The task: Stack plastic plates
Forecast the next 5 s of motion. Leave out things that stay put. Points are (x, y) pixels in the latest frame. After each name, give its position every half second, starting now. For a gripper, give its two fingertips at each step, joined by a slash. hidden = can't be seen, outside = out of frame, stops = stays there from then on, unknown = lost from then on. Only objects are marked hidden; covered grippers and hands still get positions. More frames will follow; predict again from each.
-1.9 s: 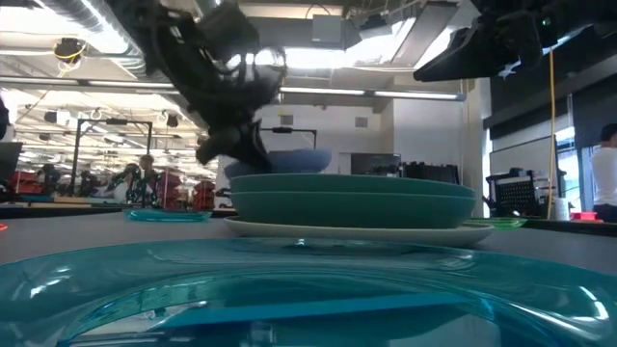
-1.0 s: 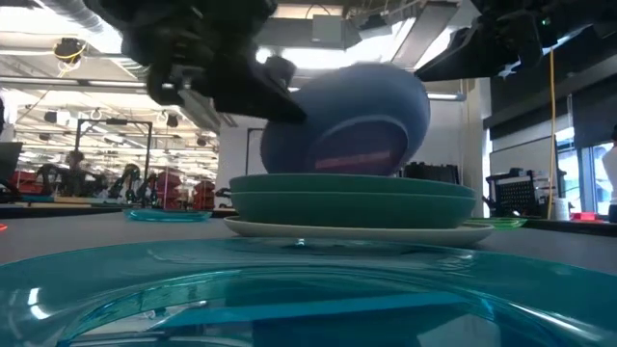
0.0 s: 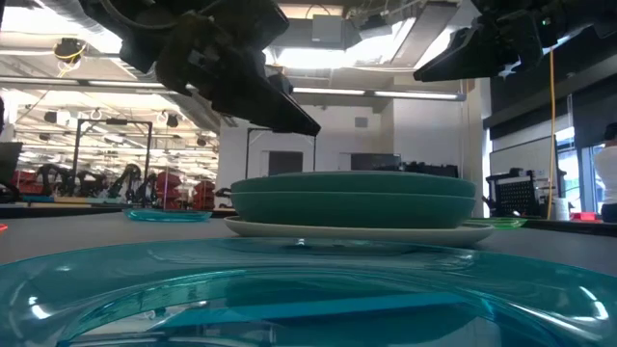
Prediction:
translucent green plate: (488, 223) (488, 223) (488, 223) (489, 222) (491, 222) (493, 222) (456, 203) (394, 160) (366, 140) (362, 159) hidden
robot's left gripper: (318, 129)/(310, 124) (310, 119)/(301, 110) (312, 116)/(305, 109) (312, 116)/(305, 109) (313, 117)/(306, 110) (312, 118)/(306, 110) (312, 118)/(306, 111) (312, 118)/(306, 111) (270, 66)/(267, 57) (240, 93)/(239, 90) (226, 132)/(226, 135)
robot's right gripper: (421, 79)/(415, 78) (421, 91)/(423, 88) (448, 150)/(457, 145) (457, 192)/(469, 189) (464, 222)/(476, 218) (471, 222)/(472, 221) (442, 193)/(442, 193) (400, 150)/(400, 150) (399, 103)/(399, 103) (395, 149)/(395, 149) (385, 147)/(375, 146)

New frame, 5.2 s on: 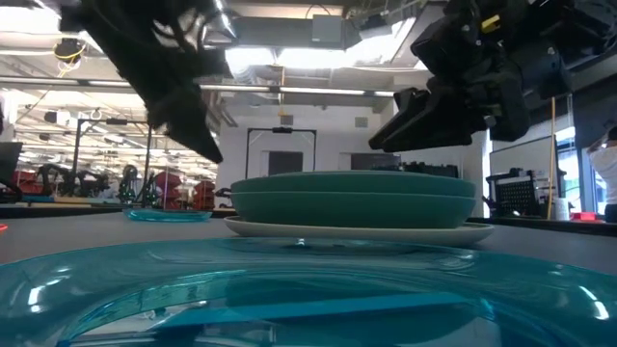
translucent teal plate: (168, 215) (168, 215) (168, 215) (168, 215) (168, 215) (167, 214) (236, 176) (308, 147) (356, 150) (362, 172) hidden
robot's left gripper: (220, 157)/(222, 161) (197, 184)/(203, 189) (192, 195)/(199, 198) (186, 199)/(194, 201) (179, 219)/(185, 224) (183, 221)/(184, 221) (234, 176)/(234, 176) (302, 111)/(302, 111) (337, 139)/(337, 139) (338, 151)/(337, 151) (229, 126)/(221, 117)
robot's right gripper: (383, 148)/(373, 146) (387, 155)/(376, 152) (387, 155)/(376, 152) (387, 155)/(376, 152) (385, 156)/(375, 152) (383, 157)/(374, 152) (381, 139)/(373, 136) (402, 113)/(394, 112) (431, 80)/(422, 84) (431, 86)/(421, 90) (432, 85)/(422, 90)

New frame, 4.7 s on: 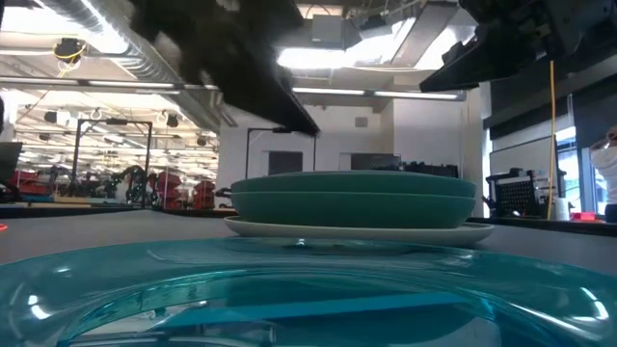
translucent orange plate: (2, 227) (2, 227) (2, 227) (6, 233) (60, 218) (182, 163) (304, 108) (356, 144) (365, 161) hidden hidden
robot's left gripper: (317, 134)/(313, 132) (165, 146)/(154, 138) (10, 220)/outside outside outside (130, 143)/(130, 143) (280, 86)/(281, 86) (319, 122)/(319, 122) (322, 148)/(325, 146) (306, 113)/(305, 106) (257, 73)/(239, 60)
robot's right gripper: (432, 85)/(422, 90) (432, 84)/(422, 89) (432, 85)/(422, 90) (432, 85)/(422, 90) (430, 82)/(420, 87) (430, 82)/(420, 87) (428, 83)/(420, 88) (428, 83)/(419, 88) (425, 98)/(416, 102) stops

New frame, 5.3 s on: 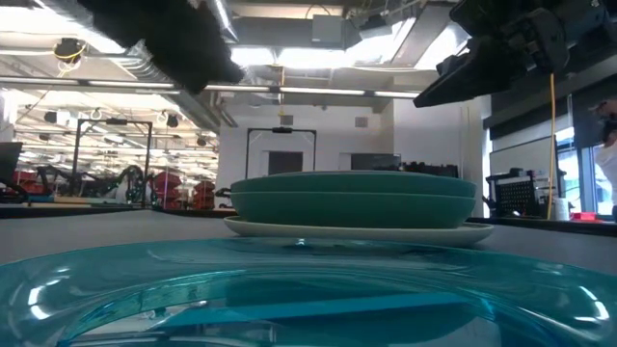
translucent teal plate: (307, 299) (307, 299) (307, 299) (310, 294) (325, 270) (395, 147) (388, 130) (384, 120) hidden hidden hidden
robot's left gripper: (241, 72)/(226, 51) (188, 190)/(189, 163) (181, 256)/(185, 232) (207, 280)/(211, 256) (227, 269)/(227, 268) (283, 158)/(283, 158) (332, 91)/(332, 91) (322, 143)/(322, 143) (310, 164)/(314, 161) (295, 126)/(298, 121) (262, 110)/(262, 109)
robot's right gripper: (425, 102)/(416, 105) (426, 103)/(417, 107) (426, 103)/(417, 107) (425, 111)/(416, 114) (423, 112)/(415, 115) (417, 112)/(412, 114) (417, 105)/(413, 106) (431, 79)/(428, 82) (428, 99)/(425, 100) (429, 94)/(424, 96) (435, 84)/(427, 86)

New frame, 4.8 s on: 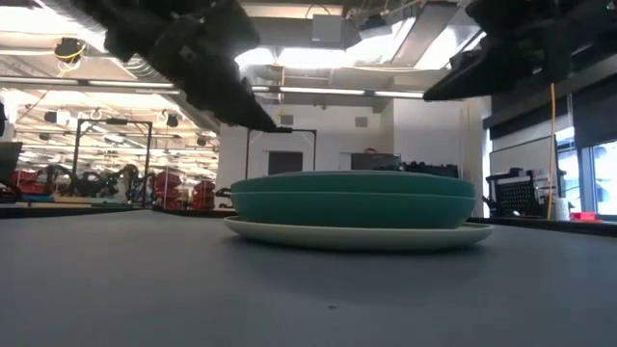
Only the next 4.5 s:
robot's left gripper: (276, 128)/(274, 125) (227, 103)/(227, 103) (190, 106)/(190, 106) (179, 105)/(179, 105) (162, 93)/(162, 93) (157, 79)/(157, 79) stops
robot's right gripper: (434, 98)/(426, 100) (445, 77)/(444, 78) (460, 92)/(458, 93) (462, 92)/(461, 93) (482, 92)/(481, 94) (486, 96)/(485, 98) stops

